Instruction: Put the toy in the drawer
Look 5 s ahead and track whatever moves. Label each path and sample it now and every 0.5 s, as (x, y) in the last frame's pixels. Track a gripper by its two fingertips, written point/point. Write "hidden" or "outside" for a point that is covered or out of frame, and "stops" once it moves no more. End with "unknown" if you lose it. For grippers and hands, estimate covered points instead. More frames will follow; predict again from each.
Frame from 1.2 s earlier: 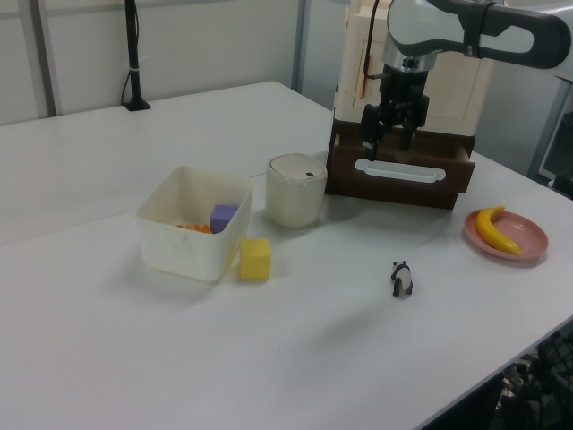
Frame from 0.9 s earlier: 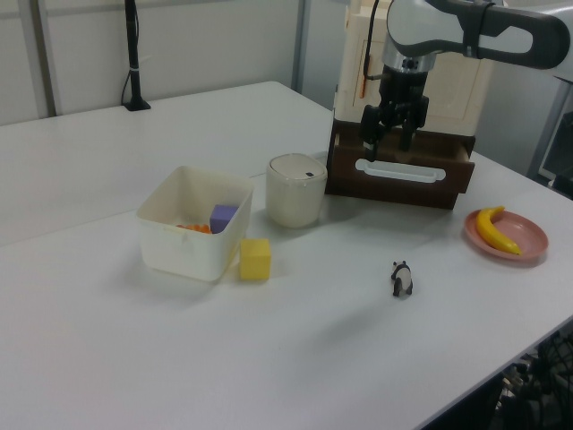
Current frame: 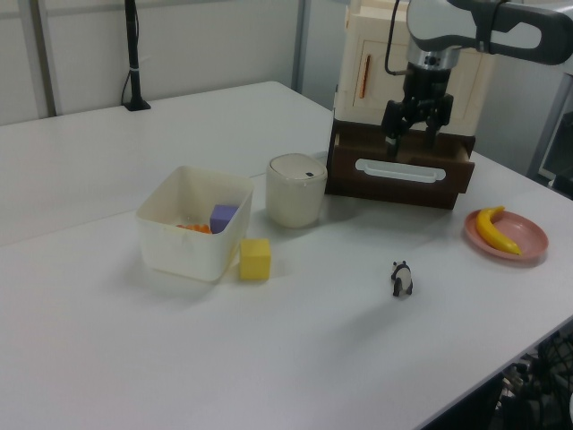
toy panda: (402, 279) (402, 279) (402, 279) (402, 279) (402, 279) (399, 258) (392, 212) (386, 156) (384, 139) hidden hidden
gripper: (426, 147)/(393, 155) (453, 172)/(417, 176) (439, 221)/(404, 226) (432, 251)/(398, 257) (419, 271)/(388, 277) (406, 269)/(392, 272) (397, 211)/(382, 213) (391, 148)/(377, 149) (396, 114)/(379, 116) (395, 138)/(374, 142) (372, 131)/(346, 133)

